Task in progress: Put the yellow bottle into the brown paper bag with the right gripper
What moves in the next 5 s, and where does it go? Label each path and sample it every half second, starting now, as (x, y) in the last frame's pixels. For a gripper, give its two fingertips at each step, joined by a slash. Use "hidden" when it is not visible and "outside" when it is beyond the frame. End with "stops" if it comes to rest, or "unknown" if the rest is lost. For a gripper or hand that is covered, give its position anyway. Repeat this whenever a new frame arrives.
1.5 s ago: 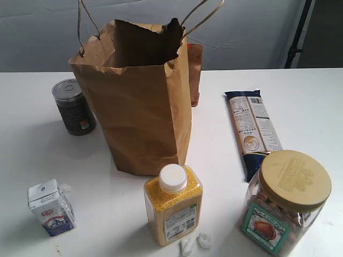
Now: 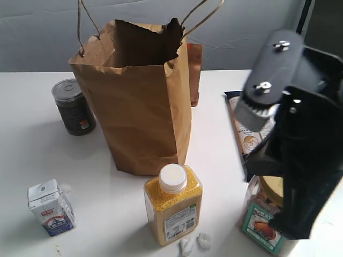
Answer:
yellow bottle with white cap: (173, 205) (173, 205) (173, 205) (174, 198) (105, 143) (110, 86) (137, 31) hidden hidden hidden hidden
robot's right gripper: (252, 169)/(252, 169) (180, 214)/(181, 139) (162, 223)/(156, 157) (172, 213)/(169, 178) (114, 185)/(128, 146) outside (128, 24)/(151, 0) (116, 14)/outside outside (299, 82)/(299, 82) outside

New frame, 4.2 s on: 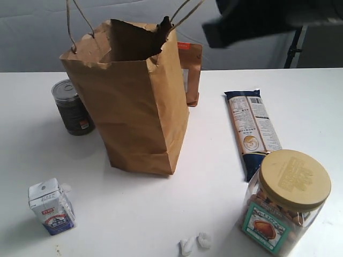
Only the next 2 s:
robot's right gripper: (223, 2)/(223, 2) outside outside outside outside

